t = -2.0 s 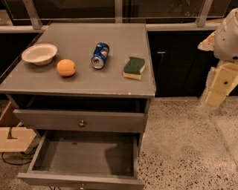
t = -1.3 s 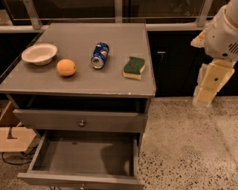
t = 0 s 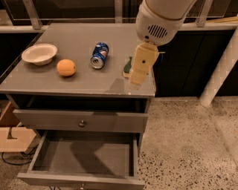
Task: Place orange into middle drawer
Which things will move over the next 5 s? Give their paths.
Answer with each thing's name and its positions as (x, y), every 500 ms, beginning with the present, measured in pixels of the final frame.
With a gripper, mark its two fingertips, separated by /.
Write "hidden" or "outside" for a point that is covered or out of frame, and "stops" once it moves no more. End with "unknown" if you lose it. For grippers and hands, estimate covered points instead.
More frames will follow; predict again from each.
robot gripper with yellow fingers: (134, 88)/(135, 78) (121, 84)/(124, 75) (109, 80)/(112, 71) (93, 82)/(97, 72) (71, 94)/(77, 81) (68, 95)/(75, 81) (59, 94)/(67, 78) (53, 89)/(61, 73) (46, 83)/(55, 67) (48, 84)/(57, 67) (53, 82)/(61, 66)

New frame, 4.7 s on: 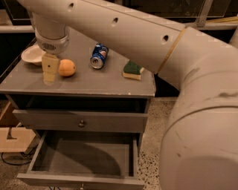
robot gripper with yellow fingers: (49, 84)/(57, 68) (55, 81)/(63, 65) (61, 79)/(68, 63) (56, 79)/(65, 63) (51, 81)/(60, 64) (48, 83)/(58, 66) (52, 87)/(62, 68) (57, 87)/(65, 69) (60, 83)/(65, 71) (61, 80)/(66, 70) (63, 78)/(68, 68)

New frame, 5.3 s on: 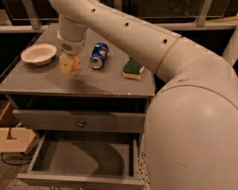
orange: (71, 63) (77, 65) (77, 67) (74, 81) (74, 94) (74, 102) (73, 118) (73, 129) (74, 131) stops
robot gripper with yellow fingers: (67, 73)/(73, 63) (72, 76)/(78, 66) (71, 79)/(78, 68) (67, 93)/(75, 82) (67, 106)/(75, 95) (65, 114)/(74, 103) (64, 130)/(73, 118) (63, 141)/(73, 129) (65, 142)/(75, 131) stops

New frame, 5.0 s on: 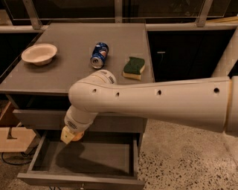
orange: (75, 133) (74, 132) (75, 135) (77, 138) (78, 143) (80, 151) (80, 154) (84, 154) (88, 154) (88, 156) (89, 159)
robot gripper with yellow fingers: (65, 143)/(75, 132) (65, 143)/(75, 132) (66, 145)/(76, 134) (68, 147)/(78, 137) (69, 152)/(80, 142) (70, 158)/(81, 150) (70, 160)/(82, 152) (75, 159)/(87, 152) (79, 158)/(91, 151) (78, 160)/(91, 154) (79, 162)/(92, 157)

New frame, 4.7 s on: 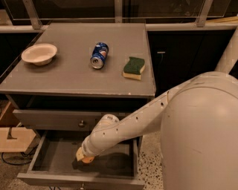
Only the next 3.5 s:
orange: (87, 157) (89, 159) (91, 162) (92, 164) (93, 164) stops
robot gripper with yellow fingers: (78, 161)/(91, 155) (80, 163)/(93, 157) (82, 165)/(95, 160) (84, 166)/(97, 161) (85, 166)/(98, 161) (86, 166)/(98, 161) stops

